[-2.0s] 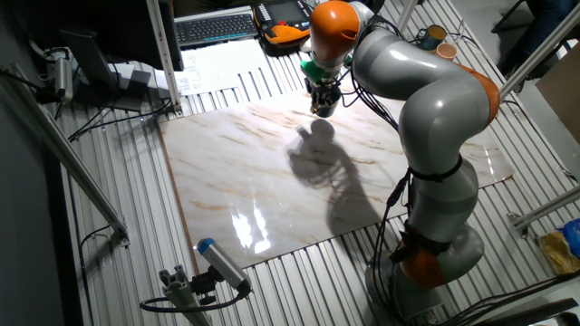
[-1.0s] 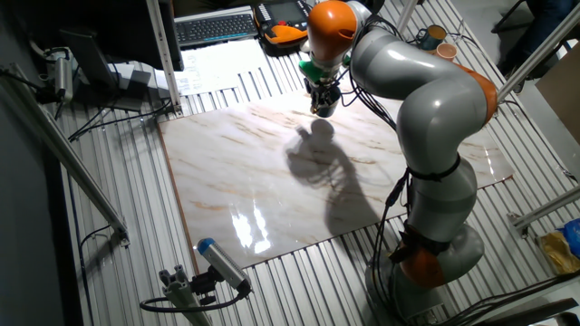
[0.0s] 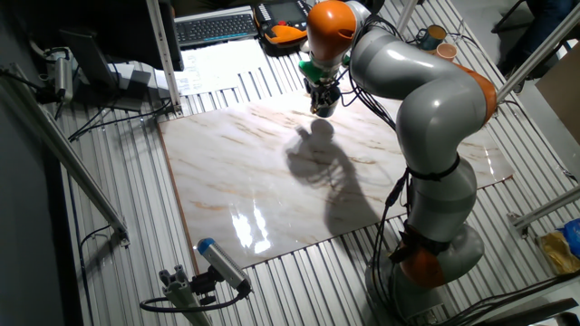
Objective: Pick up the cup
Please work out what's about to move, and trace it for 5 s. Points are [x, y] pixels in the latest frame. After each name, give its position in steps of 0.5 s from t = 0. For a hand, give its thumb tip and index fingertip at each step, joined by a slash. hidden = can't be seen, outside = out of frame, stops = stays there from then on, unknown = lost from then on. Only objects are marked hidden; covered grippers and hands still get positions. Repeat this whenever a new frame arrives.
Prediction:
human hand: outside outside outside outside outside outside outside outside outside [183, 10]/[182, 15] [201, 6]/[200, 12]

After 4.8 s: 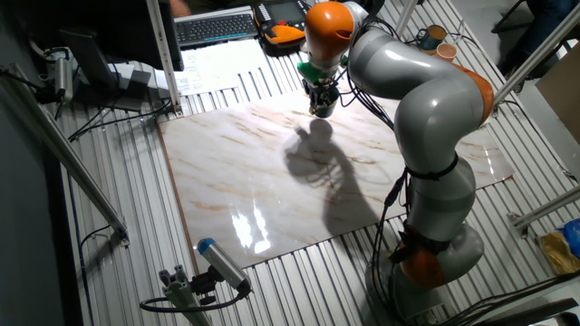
human hand: [188, 9]/[188, 14] [220, 1]/[218, 7] [227, 7]/[223, 16] [226, 8]/[221, 16] [226, 8]/[221, 16] [226, 8]/[222, 16] [229, 10]/[224, 17] stops

